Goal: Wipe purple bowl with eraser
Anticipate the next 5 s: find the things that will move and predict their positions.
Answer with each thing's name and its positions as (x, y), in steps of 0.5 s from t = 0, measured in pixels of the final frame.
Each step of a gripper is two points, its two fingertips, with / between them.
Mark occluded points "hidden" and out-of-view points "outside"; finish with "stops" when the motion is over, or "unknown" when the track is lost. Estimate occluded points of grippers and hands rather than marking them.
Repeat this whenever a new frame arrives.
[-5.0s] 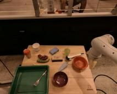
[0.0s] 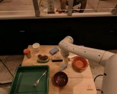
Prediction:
wooden eraser with black felt: (57, 59) (57, 59) (57, 59) (57, 60) (58, 60) (58, 60) (58, 61) (58, 61) (58, 61) stops
robot's right gripper: (66, 64)/(61, 54) (64, 64)/(59, 54) (63, 65)/(58, 55) (62, 65)/(57, 56) (62, 66)/(57, 56) (62, 66)/(57, 57) (62, 66)/(57, 57) (62, 67)/(58, 58) (62, 66)/(58, 59) (61, 65)/(58, 59) (60, 63)/(60, 61)

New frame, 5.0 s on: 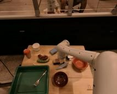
wooden eraser with black felt: (59, 62) (59, 63) (59, 65) (59, 66) (59, 68) (59, 69) (59, 71) (59, 73) (60, 74) stops
purple bowl: (60, 79) (60, 80) (61, 80) (61, 81) (61, 81) (61, 81) (61, 82) (61, 82) (61, 83) (61, 83) (61, 84)
robot's right gripper: (60, 63)/(60, 61) (61, 63)/(60, 62) (62, 62)/(61, 61) (63, 63)/(63, 62) (64, 64)/(63, 63) (64, 66)/(63, 64) (64, 68)/(63, 66) (64, 70)/(63, 69) (64, 73)/(63, 72) (64, 75)/(63, 73) (64, 74)/(63, 72)

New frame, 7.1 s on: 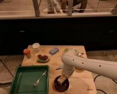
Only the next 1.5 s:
wooden eraser with black felt: (62, 80) (58, 82) (60, 90) (65, 87)
robot's right gripper: (68, 79)/(66, 78) (62, 80)/(60, 79) (64, 88)/(62, 87) (70, 84)/(69, 83)

